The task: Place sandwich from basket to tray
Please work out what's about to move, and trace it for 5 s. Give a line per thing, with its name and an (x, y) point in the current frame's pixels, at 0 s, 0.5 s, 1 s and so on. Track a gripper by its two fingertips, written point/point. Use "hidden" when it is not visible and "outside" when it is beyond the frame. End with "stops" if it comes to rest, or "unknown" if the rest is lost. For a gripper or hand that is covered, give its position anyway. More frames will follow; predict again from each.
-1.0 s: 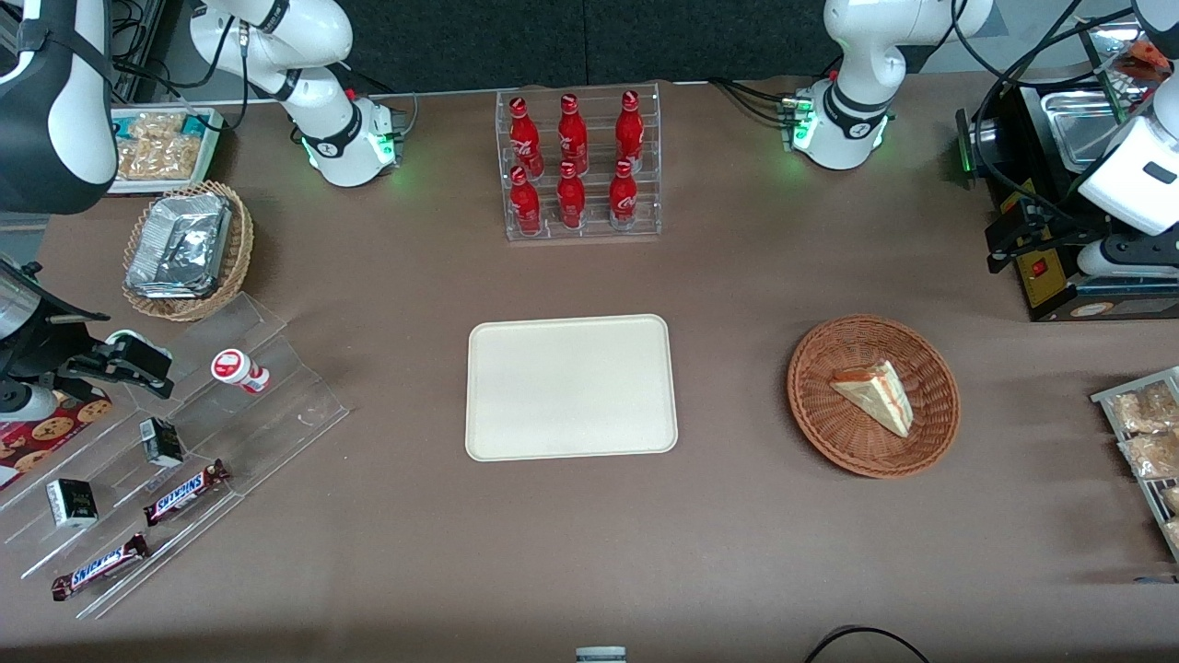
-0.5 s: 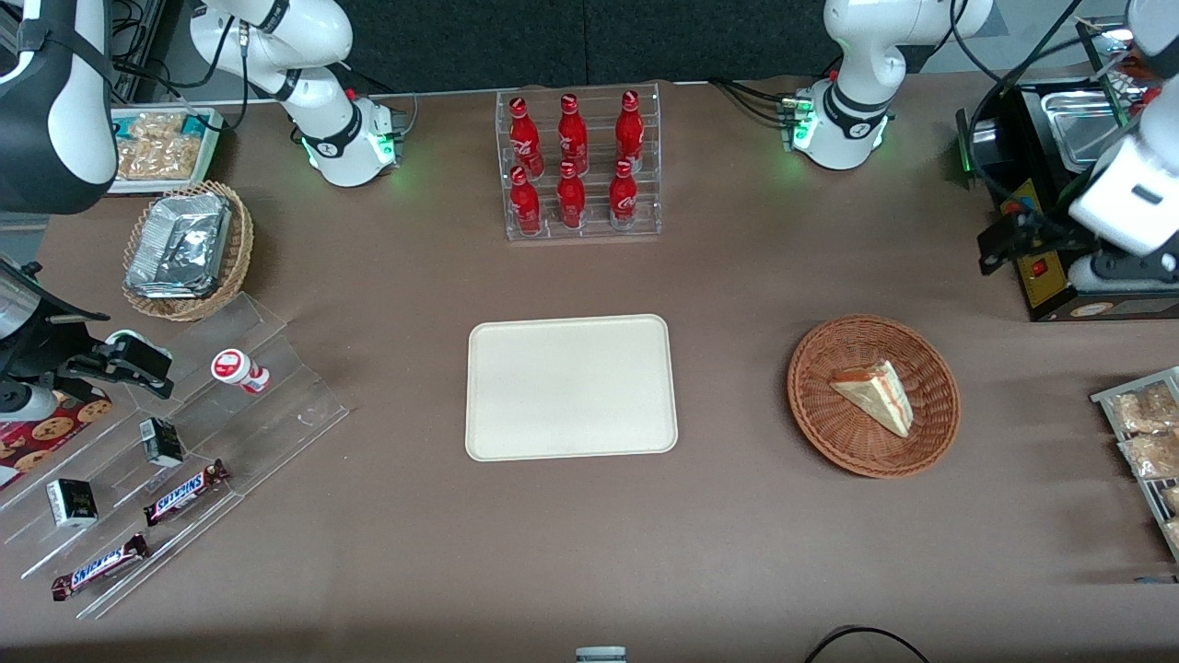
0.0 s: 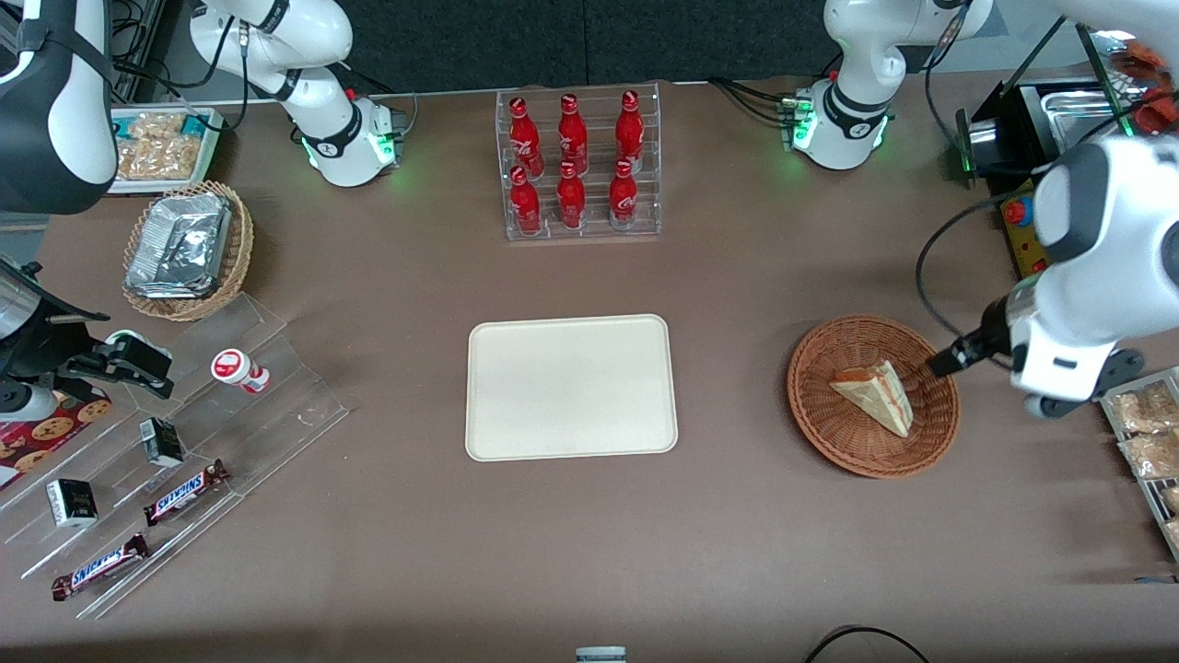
triangular sandwich: (879, 394) (879, 394) (879, 394) (879, 394) (881, 400) (827, 367) (680, 356) (599, 364) (573, 381) stops
gripper: (934, 364)/(987, 332) (895, 397)/(932, 361) (876, 401)/(906, 366) (871, 406)/(889, 382) (879, 399)/(887, 391) (824, 360)/(833, 357) (667, 326)/(677, 325) (582, 340)/(591, 341) (571, 365)/(580, 365) (571, 374)/(580, 374) (559, 382)/(595, 382)

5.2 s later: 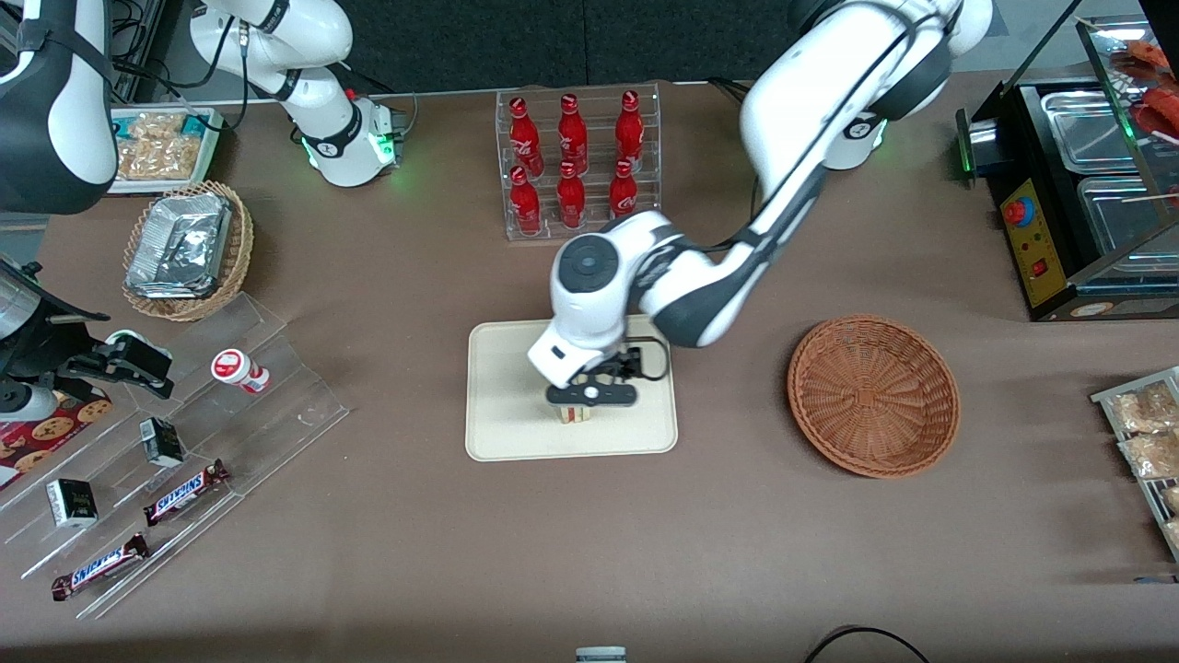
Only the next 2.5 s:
gripper: (567, 382)/(619, 382) (688, 378)/(748, 377) (855, 345)/(916, 350) (953, 264)/(1027, 266) (969, 248)/(1046, 246) (961, 246)/(1039, 247)

